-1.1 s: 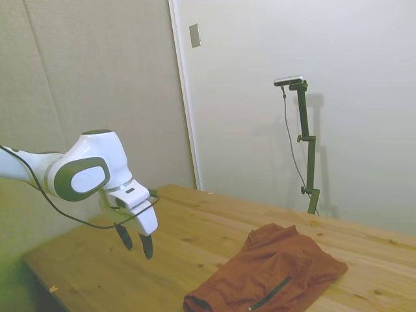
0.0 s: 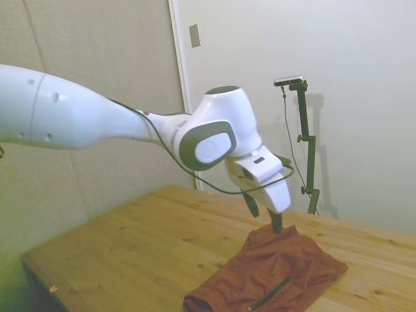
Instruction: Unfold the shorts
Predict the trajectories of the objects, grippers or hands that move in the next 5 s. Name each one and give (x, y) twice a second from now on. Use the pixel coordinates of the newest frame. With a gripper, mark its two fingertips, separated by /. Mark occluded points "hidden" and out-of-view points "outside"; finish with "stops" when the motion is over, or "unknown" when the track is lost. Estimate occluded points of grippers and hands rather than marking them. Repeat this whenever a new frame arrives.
rust-brown shorts: (265, 274) (265, 274) (265, 274) (265, 274) (265, 274) (265, 274) (265, 274) (264, 270) (259, 265) stops
gripper: (275, 230)/(256, 215) (316, 259)/(296, 238) (317, 276)/(299, 252) (312, 282)/(296, 257) (310, 279)/(296, 257) (306, 275)/(299, 264) (303, 267)/(302, 266) (265, 221)/(265, 221) (220, 203)/(220, 203) (217, 210)/(216, 210) (220, 202)/(213, 202)

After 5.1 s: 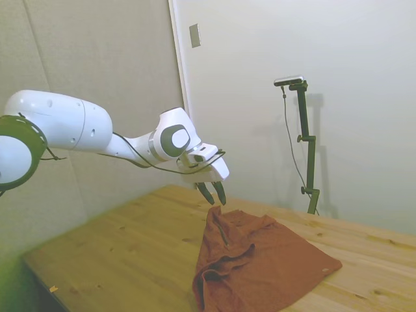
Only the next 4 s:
rust-brown shorts: (257, 264) (257, 264) (257, 264) (257, 264) (257, 264) (257, 264) (257, 264) (253, 264) (243, 263)
gripper: (224, 202)/(215, 202) (253, 226)/(231, 224) (262, 240)/(236, 236) (263, 245)/(238, 240) (262, 249)/(237, 244) (256, 252)/(241, 248) (247, 248)/(242, 247) (207, 231)/(207, 231) (155, 242)/(155, 242)

